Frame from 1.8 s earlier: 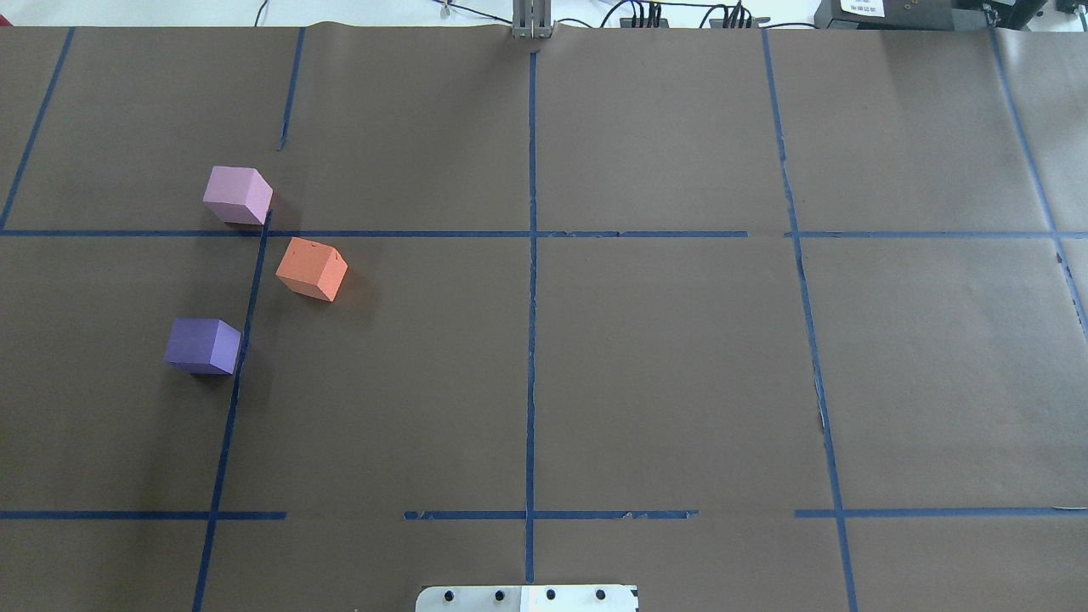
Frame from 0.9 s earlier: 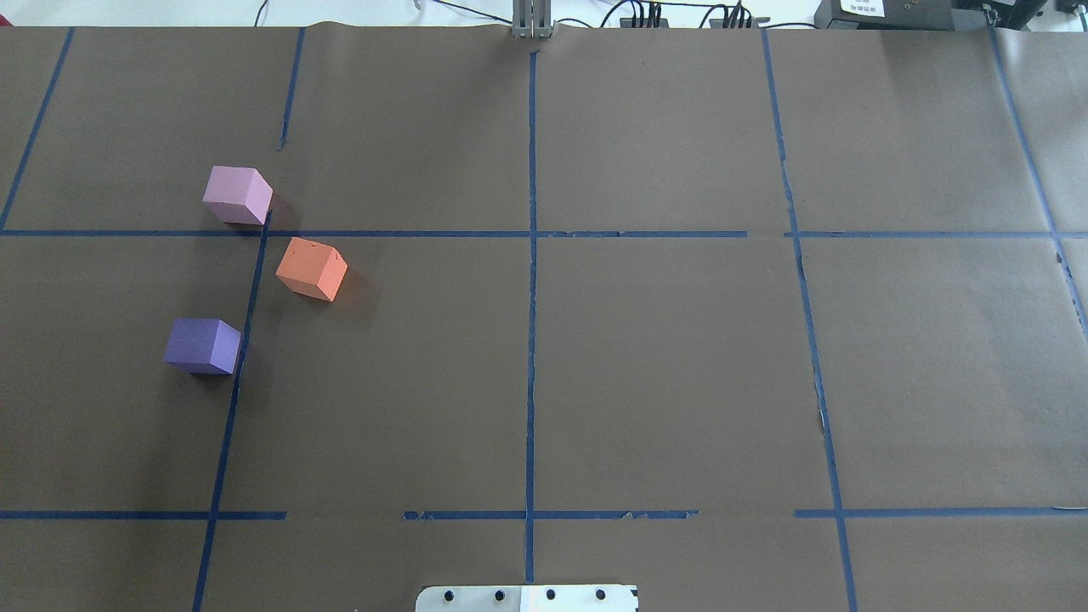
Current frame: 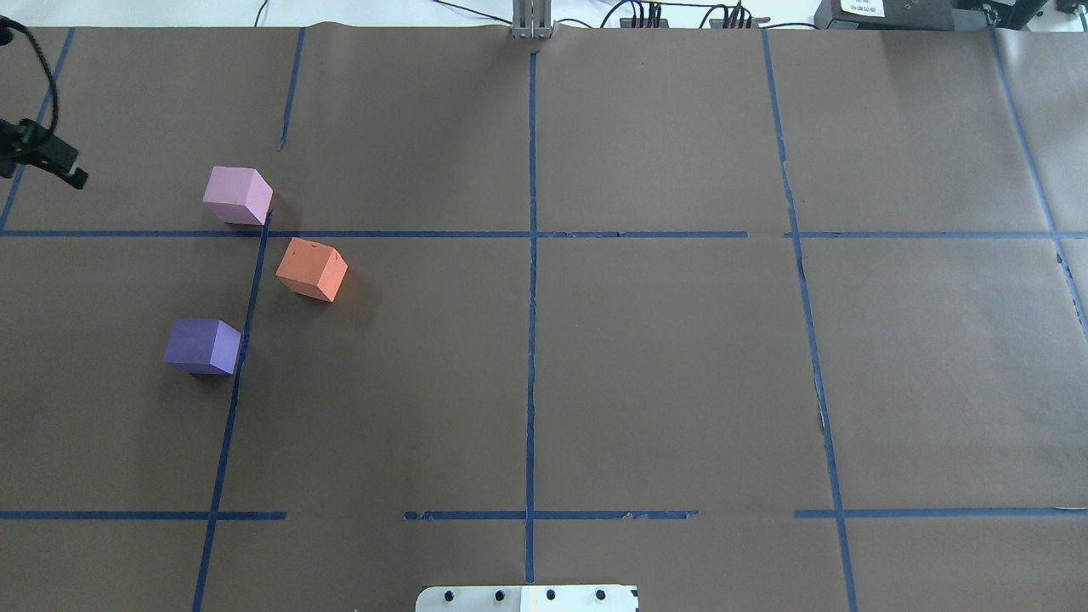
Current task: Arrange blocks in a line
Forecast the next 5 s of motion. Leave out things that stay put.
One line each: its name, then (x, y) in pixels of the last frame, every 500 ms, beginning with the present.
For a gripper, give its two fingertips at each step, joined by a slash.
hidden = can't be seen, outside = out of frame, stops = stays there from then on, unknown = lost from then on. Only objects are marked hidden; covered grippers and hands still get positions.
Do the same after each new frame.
orange block: (311, 269) (311, 269) (311, 269) (311, 269) (311, 269) (311, 269) (311, 269) (311, 269) (309, 260) (304, 249) (236, 214)
robot's left gripper: (5, 170)/(70, 182) (167, 196)/(231, 207) (239, 229)/(298, 241) (261, 247)/(317, 260) (270, 261)/(325, 274) (272, 264)/(327, 275) (276, 265)/(332, 276) (280, 266)/(335, 277) (290, 272)/(335, 281) (291, 254)/(327, 261) (215, 216)/(255, 221)

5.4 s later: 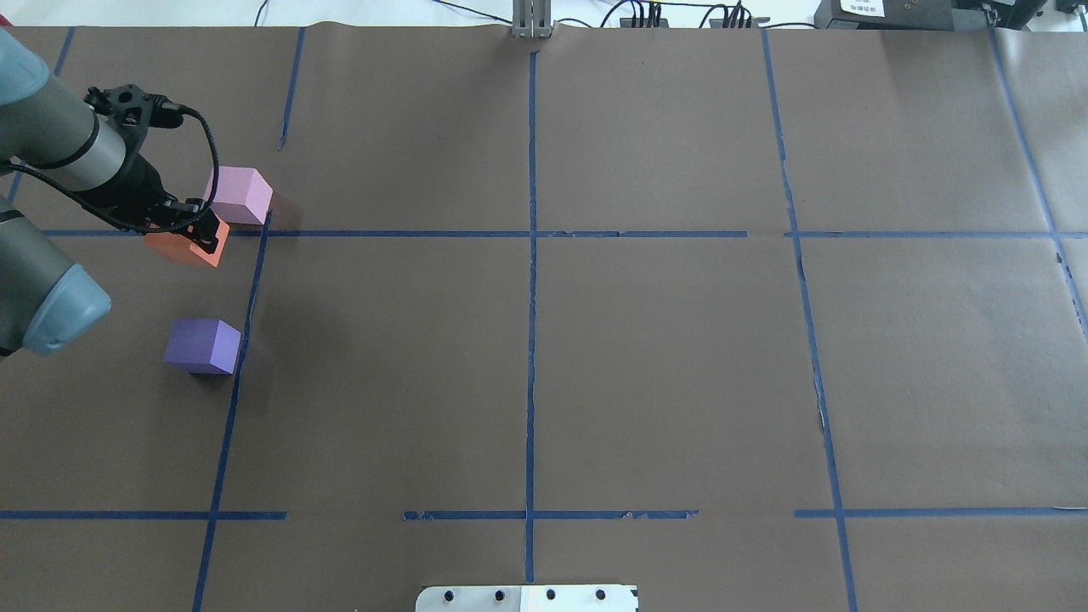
orange block: (187, 236) (187, 251) (195, 250) (203, 254) (210, 258) (215, 260) (218, 262) stops
robot's left gripper: (172, 240)/(211, 246) (169, 258)/(208, 262) (178, 255)/(216, 259) (187, 259)/(224, 262) (194, 263)/(230, 266) (197, 265)/(234, 268) (201, 267)/(237, 270) (201, 268)/(243, 272) (191, 266)/(248, 270) (194, 265)/(252, 267) (180, 270)/(239, 270)

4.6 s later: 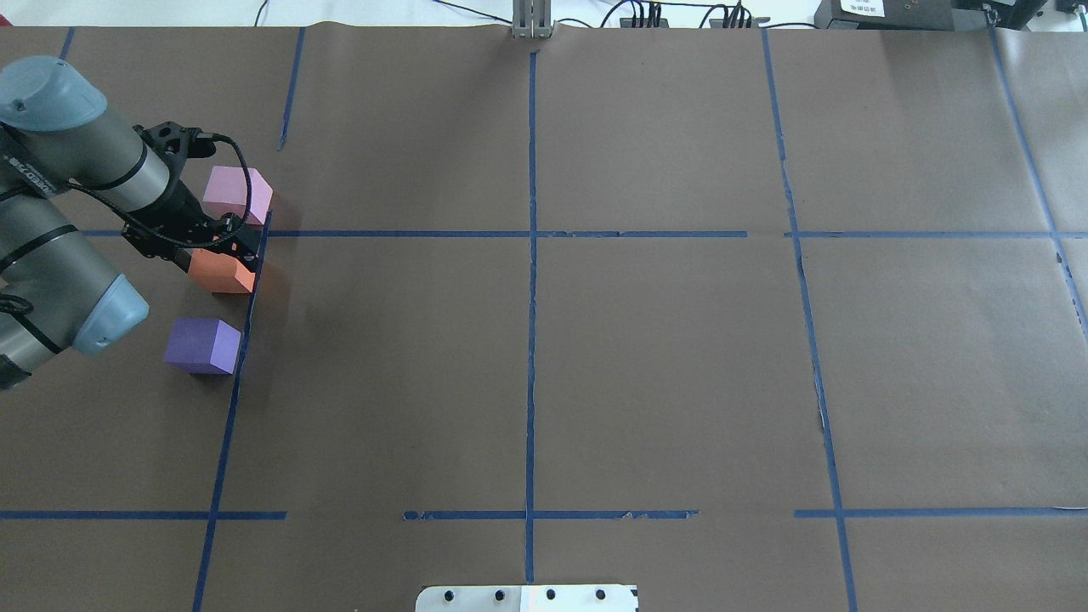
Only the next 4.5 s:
robot's left gripper: (193, 266)/(251, 267) (174, 265)/(234, 265) (129, 213)/(193, 213) (6, 171)/(71, 182) outside outside outside outside outside outside

